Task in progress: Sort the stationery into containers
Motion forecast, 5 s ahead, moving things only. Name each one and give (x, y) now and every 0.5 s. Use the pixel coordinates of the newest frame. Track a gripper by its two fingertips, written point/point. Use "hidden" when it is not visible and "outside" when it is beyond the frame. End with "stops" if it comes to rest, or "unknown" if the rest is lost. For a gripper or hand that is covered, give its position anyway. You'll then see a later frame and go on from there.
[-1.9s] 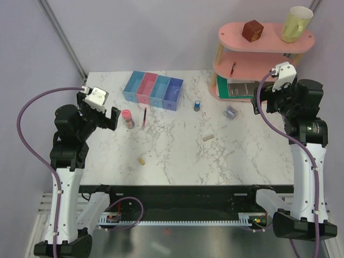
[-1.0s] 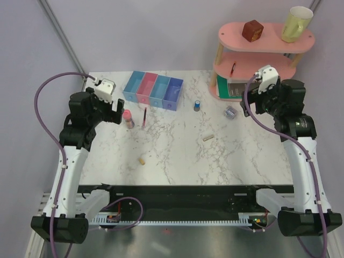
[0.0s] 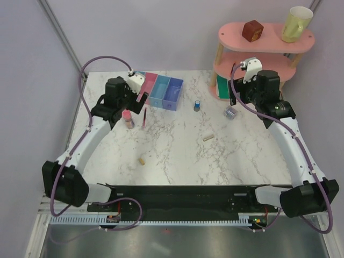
light blue bin: (134, 87) (134, 87) (134, 87) (134, 86) (137, 83) (140, 82) (144, 86) (145, 89) stops
pink bin: (147, 89) (147, 89) (147, 89) (147, 89) (149, 87) (153, 85) (157, 89) stops
light blue bin: (160, 91) (160, 91) (160, 91) (161, 92) (163, 90) (166, 89) (170, 93) (172, 93) (170, 91) stops
purple bin: (173, 94) (173, 94) (173, 94) (174, 95) (176, 94) (179, 94) (184, 96) (186, 95) (185, 92) (184, 89) (185, 89)
robot's left gripper: (124, 92)/(141, 102) (141, 75)/(156, 83) (147, 83)/(159, 89) (155, 88)/(157, 89) (160, 86)/(160, 86) (163, 84)/(163, 84) (167, 91)/(167, 91) (167, 92)/(167, 92) (165, 90)/(165, 90) (164, 88)/(164, 88) (167, 88)/(167, 88)
robot's right gripper: (230, 94)/(249, 87) (232, 101)/(252, 93) (231, 101)/(251, 93) (231, 104)/(250, 96) (229, 105)/(248, 97) (229, 105)/(248, 97) (229, 103)/(248, 95) (229, 104)/(248, 95) (229, 104)/(248, 96) (229, 102)/(248, 94) (229, 99)/(249, 91)

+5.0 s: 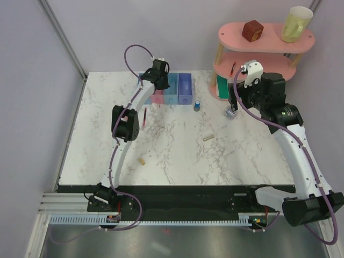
light blue bin: (144, 89) (150, 89) (155, 91) (156, 95) (158, 101) (159, 103) (159, 103) (157, 103) stops
pink bin: (157, 89) (163, 89) (168, 92) (169, 97) (171, 102) (172, 103) (173, 102) (171, 102) stops
light blue bin: (170, 89) (177, 91) (181, 94) (183, 98) (185, 102) (187, 103) (188, 102) (186, 103) stops
purple bin: (185, 89) (191, 91) (195, 95) (197, 99) (200, 103) (202, 104) (204, 102) (202, 103) stops
small blue-capped bottle: (197, 106) (198, 108) (198, 112) (199, 116) (202, 120) (204, 123) stops
robot's left gripper: (166, 88)/(166, 88) (175, 90)/(175, 90) (177, 94)/(177, 94) (178, 97)/(178, 97) (180, 102)/(180, 102) (182, 104)/(182, 104) (182, 102)/(182, 101) (176, 109)/(185, 106) (172, 108)/(182, 107) (173, 100)/(185, 100) (154, 97)/(166, 101)
robot's right gripper: (229, 99)/(249, 91) (228, 100)/(247, 92) (228, 100)/(247, 92) (227, 101)/(246, 93) (227, 101)/(246, 94) (226, 102)/(245, 94) (225, 102)/(244, 94) (221, 108)/(239, 100) (210, 118)/(225, 111) (205, 126)/(218, 119) (201, 126)/(213, 121)

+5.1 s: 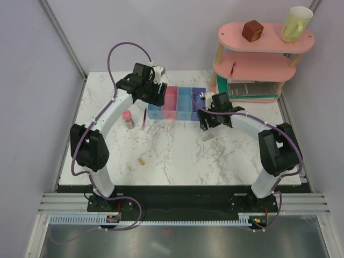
small blue-capped bottle: (204, 123) (204, 123) (203, 124) (201, 120) (197, 110) (183, 101) (175, 103) hidden hidden hidden (185, 106)
robot's left gripper: (152, 99)/(164, 103) (148, 103)/(160, 108) (147, 104)/(159, 109) (146, 106)/(158, 111) (139, 110)/(151, 114) (135, 112)/(147, 118) (134, 116)/(146, 121) (134, 116)/(146, 122) stops
robot's right gripper: (201, 127)/(212, 121) (201, 123)/(210, 119) (200, 122)/(205, 119) (200, 124)/(204, 121) (194, 111)/(199, 107) (176, 100)/(180, 96) (169, 99)/(173, 95) (168, 103)/(171, 99) (172, 94)/(176, 90) (182, 97)/(186, 94) (183, 103)/(187, 99)

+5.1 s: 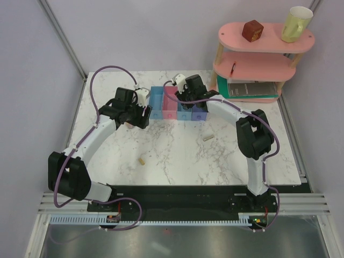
robot's left gripper: (136, 118)/(148, 123) (137, 118)/(149, 123) (137, 118)/(149, 124) (140, 113)/(151, 119) (140, 112)/(152, 118) stops
robot's right gripper: (183, 104)/(186, 100) (181, 106)/(186, 101) (181, 105)/(190, 96) (212, 108)/(220, 98) (225, 120)/(233, 112) (220, 88)/(230, 86) (223, 84)/(231, 85) (223, 82)/(234, 83) (223, 83)/(232, 84) (224, 80)/(232, 81) (226, 80)/(230, 81)

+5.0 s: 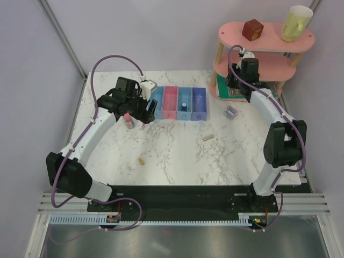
red and black pen: hidden hidden (227, 71) (216, 77) (205, 89) (201, 89) (199, 96) (198, 102) stops
robot's left gripper: (142, 112)/(154, 119) (143, 112)/(155, 119) (144, 112)/(155, 120) (143, 111)/(154, 119) (140, 112)/(152, 121) (138, 112)/(150, 121) (138, 113)/(150, 122) (139, 113)/(150, 122) (136, 129)/(147, 137) (139, 126)/(149, 133) (142, 124)/(147, 127)
robot's right gripper: (226, 80)/(230, 81) (227, 82)/(230, 82) (228, 84)/(231, 85) (220, 91)/(223, 91) (208, 100)/(210, 100) (204, 98)/(206, 98) (202, 106)/(205, 106) (198, 107)/(208, 106) (203, 96)/(214, 91) (210, 94)/(221, 87) (211, 95)/(222, 89)

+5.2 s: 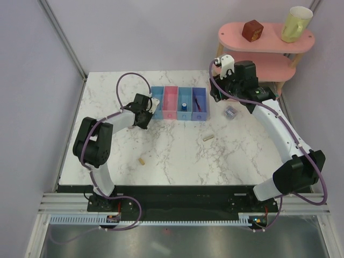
red and black pen: (198, 104) (205, 104) stops
pink and dark red pen: hidden hidden (149, 111) (163, 95) (174, 94) (176, 92) (177, 90) (178, 89) (178, 88) (192, 89) (203, 101)
robot's left gripper: (144, 125)/(146, 126) (141, 131)/(141, 131) (144, 120)/(144, 120) (162, 103)/(162, 103) (173, 102)/(173, 102) (174, 99)/(174, 99) (174, 98)/(174, 98) (175, 95)/(175, 95) (170, 95)/(181, 95) (155, 101)/(169, 106) (145, 104)/(161, 111)
robot's right gripper: (211, 93)/(222, 87) (210, 92)/(222, 86) (200, 93)/(211, 90) (186, 82)/(193, 83) (175, 79)/(180, 81) (176, 76)/(181, 77) (181, 73)/(188, 73) (177, 77)/(181, 77) (176, 78)/(176, 78) (193, 80)/(193, 80) (201, 88)/(201, 88)

